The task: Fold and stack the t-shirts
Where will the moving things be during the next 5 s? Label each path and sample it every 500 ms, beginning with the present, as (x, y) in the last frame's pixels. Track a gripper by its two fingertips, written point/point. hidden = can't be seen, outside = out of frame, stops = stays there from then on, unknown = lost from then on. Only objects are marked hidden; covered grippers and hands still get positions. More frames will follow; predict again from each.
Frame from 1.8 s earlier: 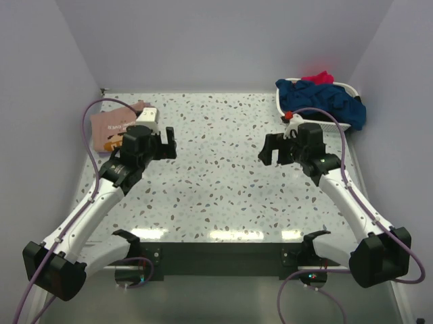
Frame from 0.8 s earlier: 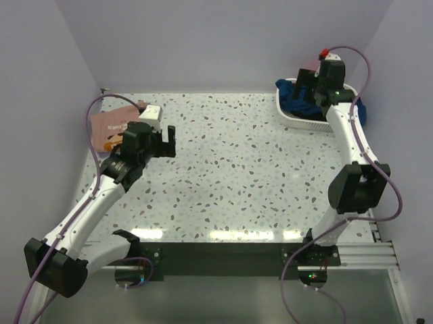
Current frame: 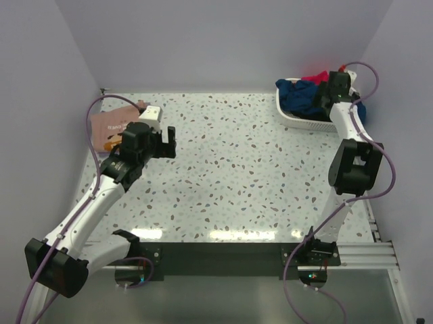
navy blue t-shirt with cartoon print: (321, 101) (321, 101) (321, 101) (322, 104) (318, 96) (297, 107) (239, 138) (222, 147) (222, 147) (222, 148) (225, 156)
robot's left gripper: (151, 140)/(175, 143) (152, 140)/(176, 144) (151, 141)/(175, 144) (150, 141)/(175, 144) (151, 140)/(175, 144) (151, 140)/(175, 143) (154, 145)/(178, 146) (162, 170)/(184, 169) (168, 169)/(185, 168) (174, 161)/(185, 160) (180, 158)/(180, 158)
robot's right gripper: (320, 105)/(341, 112) (323, 101)/(342, 110) (321, 100)/(336, 107) (329, 109)/(329, 109) (348, 60)/(348, 60) (317, 42)/(317, 42) (259, 104)/(275, 104) (260, 150)/(282, 149) (255, 168)/(275, 166) (251, 177)/(269, 176) (259, 172)/(260, 172)

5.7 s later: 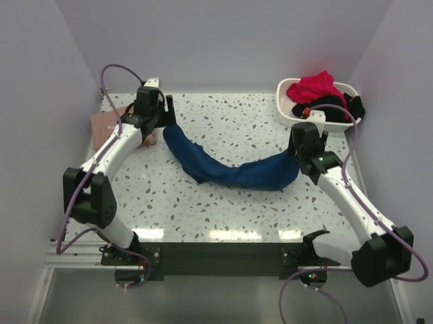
navy blue t-shirt with cartoon print: (229, 167) (232, 174) (234, 178) (232, 176) (226, 170) (234, 181) stops
robot's left gripper: (155, 121)/(174, 119) (169, 157)/(190, 158) (171, 174)/(191, 174) (183, 172)/(185, 172) (177, 154)/(177, 154) (170, 135)/(188, 136) (176, 163)/(197, 168) (178, 190)/(197, 193) (181, 191)/(200, 194) (188, 189)/(197, 191) (189, 170)/(189, 170)
robot's right gripper: (296, 147)/(313, 149) (273, 172)/(291, 172) (263, 192)/(280, 192) (268, 190)/(270, 191) (276, 173)/(276, 173) (278, 160)/(282, 160) (269, 165)/(285, 163) (266, 175)/(282, 174) (264, 179)/(281, 179) (270, 175)/(289, 175) (271, 182)/(290, 182)

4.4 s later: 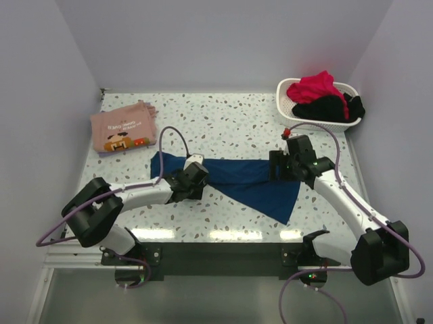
navy blue t-shirt with cartoon print: (235, 182) (236, 182) (238, 182) (238, 181) (230, 175) (222, 168) (216, 164) stops
robot's left gripper: (187, 190)/(199, 192) (189, 175)/(190, 175) (179, 161)/(180, 161) (175, 160)/(176, 160) (167, 130)/(167, 130) (162, 139)/(163, 139) (165, 149)/(165, 149) (165, 149)/(166, 149) (163, 149)/(163, 150) (161, 151)/(162, 151) (160, 152)/(160, 152)
robot's right gripper: (269, 176)/(288, 176) (271, 181)/(290, 181) (269, 180)/(286, 181) (277, 176)/(277, 176) (304, 131)/(305, 131) (300, 140)/(317, 141) (268, 174)/(282, 174) (260, 178)/(272, 178) (262, 178)/(262, 178) (274, 170)/(284, 170) (265, 184)/(276, 184)

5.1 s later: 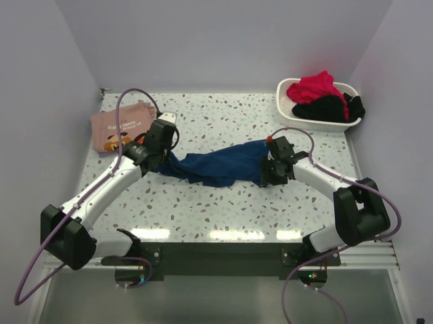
navy blue t-shirt with cartoon print: (218, 164) (217, 163) (213, 159) (212, 148) (219, 145) (236, 172) (238, 155) (240, 136) (238, 161) (235, 196) (219, 190)
robot's left gripper: (160, 152)/(160, 152) (159, 153)/(160, 153) (157, 151)/(158, 151) (142, 108)/(143, 108) (121, 78)/(122, 78) (164, 94)/(164, 95) (163, 66)/(164, 66) (148, 77)/(148, 78) (105, 77)/(106, 78) (194, 105)/(195, 106) (169, 92)/(188, 105)
robot's right gripper: (261, 184)/(272, 183) (258, 184)/(266, 184) (268, 177)/(268, 177) (297, 124)/(297, 124) (360, 107)/(360, 107) (320, 110)/(320, 110) (308, 86)/(308, 86) (346, 101)/(346, 101) (396, 124)/(396, 124) (319, 121)/(319, 121) (284, 126)/(305, 126)

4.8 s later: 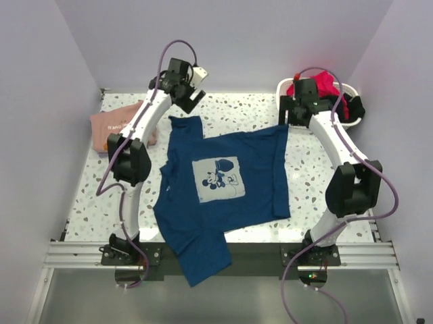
robot's left gripper: (174, 93)/(191, 107) (171, 113)/(193, 122) (179, 149)/(198, 154) (177, 154)/(195, 156) (176, 153)/(194, 156) (173, 153)/(191, 154) stops
robot's right gripper: (284, 121)/(304, 121) (268, 138)/(286, 138) (275, 160)/(289, 160) (280, 174)/(290, 175) (282, 185)/(285, 185) (288, 182)/(290, 182) (284, 185)/(290, 186) (282, 188)/(286, 188) (286, 186)/(287, 187) (287, 185)/(291, 186) (282, 186)/(288, 188)

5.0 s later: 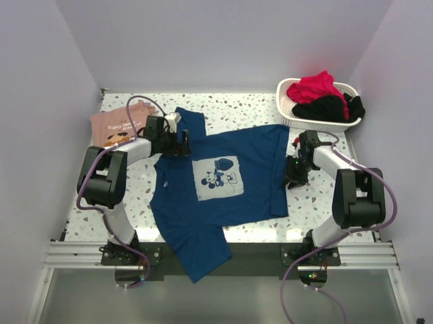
robot's right gripper: (282, 186)/(288, 187) (281, 193)/(287, 194) (282, 192)/(285, 193) (282, 191)/(286, 192) (283, 190)/(285, 191) (284, 190)/(284, 190) (294, 184)/(294, 184) (303, 185)/(303, 185) (311, 181)/(311, 181) (311, 182)/(319, 184) (284, 170)/(299, 171)

